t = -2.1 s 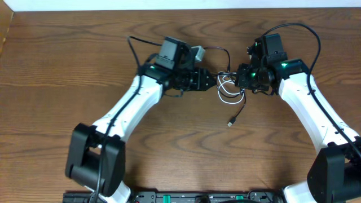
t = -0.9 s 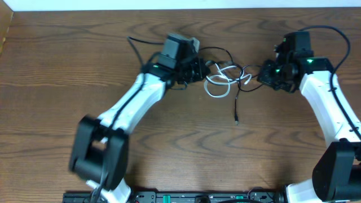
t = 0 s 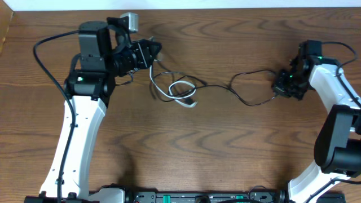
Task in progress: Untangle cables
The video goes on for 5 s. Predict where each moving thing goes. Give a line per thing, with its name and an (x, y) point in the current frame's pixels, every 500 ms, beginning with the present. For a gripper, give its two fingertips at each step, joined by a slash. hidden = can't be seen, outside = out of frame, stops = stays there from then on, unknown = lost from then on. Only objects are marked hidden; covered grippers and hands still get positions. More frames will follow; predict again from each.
white cable: (174, 88) (168, 74) (183, 75) (182, 72) (182, 71) (184, 72) (184, 77) (184, 80) (184, 79) (191, 56) (182, 70)
black USB cable: (226, 88) (223, 82) (227, 80) (226, 81) (226, 81) (226, 81) (226, 81) (226, 81) (226, 81) (223, 82) (218, 91)
thin black cable: (172, 79) (175, 70) (182, 72) (182, 70) (182, 70) (183, 71) (184, 75) (184, 78) (184, 77) (183, 62) (173, 66)
robot's left gripper: (159, 45)/(160, 45) (157, 41)/(158, 41) (176, 39)/(177, 39) (181, 38)/(182, 38) (181, 38)/(182, 38) (182, 39)/(182, 38) (178, 48)/(178, 48) (177, 47)/(177, 47) (177, 47)/(177, 47) (168, 29)/(168, 29) (149, 25)/(149, 25)
robot's right gripper: (276, 91)/(276, 91) (263, 81)/(276, 87) (212, 70)/(229, 62) (197, 80)/(208, 72) (196, 89)/(204, 75) (199, 78)/(199, 78) (243, 43)/(243, 43) (217, 71)/(227, 68) (198, 75)/(209, 70) (227, 75)/(239, 77) (244, 79)/(257, 83)

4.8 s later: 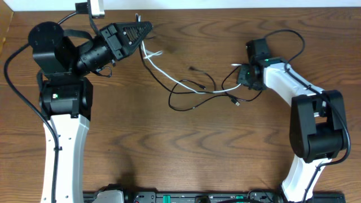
white cable: (180, 72) (185, 68) (157, 80) (154, 89) (166, 93) (180, 96) (186, 98) (187, 98) (187, 99) (184, 103) (184, 104)
thin black cable: (173, 67) (173, 65) (173, 74) (184, 85) (191, 87) (196, 86) (197, 84) (190, 79) (169, 65) (159, 59) (159, 59)
robot's left gripper: (149, 25)/(149, 25) (149, 26)/(150, 26) (153, 31)/(153, 30) (164, 43)/(164, 43) (178, 62)/(182, 60) (185, 69)/(199, 68) (180, 77)/(182, 77) (165, 42)/(166, 42) outside outside outside
robot's right gripper: (242, 79)/(254, 82) (239, 71)/(253, 74) (250, 51)/(273, 55) (218, 61)/(235, 55) (223, 59)/(243, 56) (234, 60)/(257, 61) (235, 61)/(258, 62) (221, 65)/(242, 62) (203, 62)/(221, 53) (201, 79)/(218, 66) (179, 84)/(188, 71)

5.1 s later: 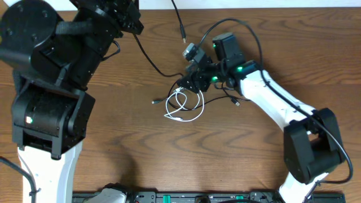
thin black cable: (160, 59) (156, 67) (153, 55) (153, 61) (158, 60) (166, 59) (171, 62) (171, 65) (199, 45) (204, 50) (199, 49)
robot's left gripper: outside outside outside outside outside outside (140, 2)/(142, 2) (169, 35)/(170, 35) (201, 21)/(202, 21) (213, 14)/(214, 13) (211, 12)/(211, 11)
robot's right gripper: (178, 82)/(185, 73) (196, 79)/(196, 79) (182, 87)/(194, 76) (189, 85)/(195, 73) (170, 88)/(171, 81) (191, 78)/(191, 78) (201, 71)/(201, 71) (193, 68)/(193, 68) (212, 50)/(212, 50) (210, 44)/(213, 40) (201, 39)/(204, 35)

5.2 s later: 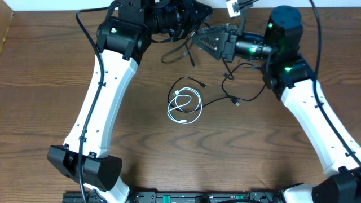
thin black cable: (197, 48) (195, 48) (195, 47) (202, 46) (239, 38) (327, 50) (357, 59) (349, 78) (342, 94) stops
robot's left gripper: (210, 12)/(211, 11) (206, 9)/(207, 8) (204, 8)/(205, 7) (202, 14)/(208, 5) (172, 18)/(183, 9) (151, 30)/(168, 28) (145, 40)/(164, 40) (161, 44)/(180, 47) (160, 45)/(181, 49) (160, 73)/(178, 76) (178, 94)/(198, 95)
robot's right gripper: (193, 39)/(198, 36) (188, 39)/(192, 35) (185, 36)/(189, 35) (190, 31)/(190, 31) (230, 28)/(230, 28) (344, 9)/(344, 9) outside (356, 39)/outside (331, 34)/(358, 47) (283, 35)/(307, 45) (281, 41)/(306, 51)

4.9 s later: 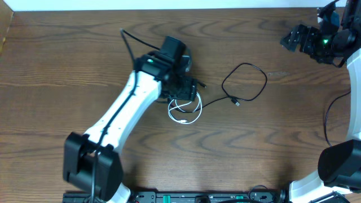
white cable: (184, 105) (184, 105) (179, 103) (174, 94) (174, 81) (158, 72) (165, 69) (175, 69) (207, 62) (273, 41) hidden
robot's left gripper: (176, 93)/(196, 95) (184, 98)/(205, 99) (189, 99)/(190, 99) (173, 65)/(175, 65) (163, 39)/(164, 39) (161, 28)/(162, 28) (170, 25)/(171, 25) (174, 25)/(175, 24) (160, 25)/(173, 19) (154, 32)/(170, 29) (152, 33)/(169, 30)
robot's right gripper: (281, 41)/(306, 51) (282, 42)/(306, 52) (281, 43)/(306, 53) (266, 51)/(291, 58) (241, 51)/(263, 51) (205, 63)/(211, 43) (182, 76)/(184, 46) (175, 59)/(175, 58) (194, 43)/(194, 43) (264, 12)/(264, 12) outside

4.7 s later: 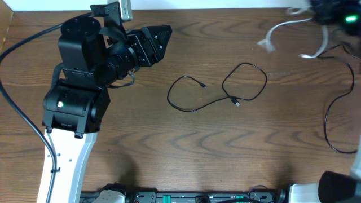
robot's left gripper: (152, 31)/(169, 29) (152, 34)/(169, 31) (154, 36)/(171, 33) (155, 39)/(171, 35) (136, 52)/(157, 48) (113, 61)/(133, 53) stops
robot's right gripper: outside outside outside outside (317, 28)/(337, 37) (236, 71)/(255, 62) (217, 95)/(229, 84) (220, 101)/(228, 93) (224, 95)/(224, 95) (214, 101)/(226, 89) (219, 106)/(229, 93)

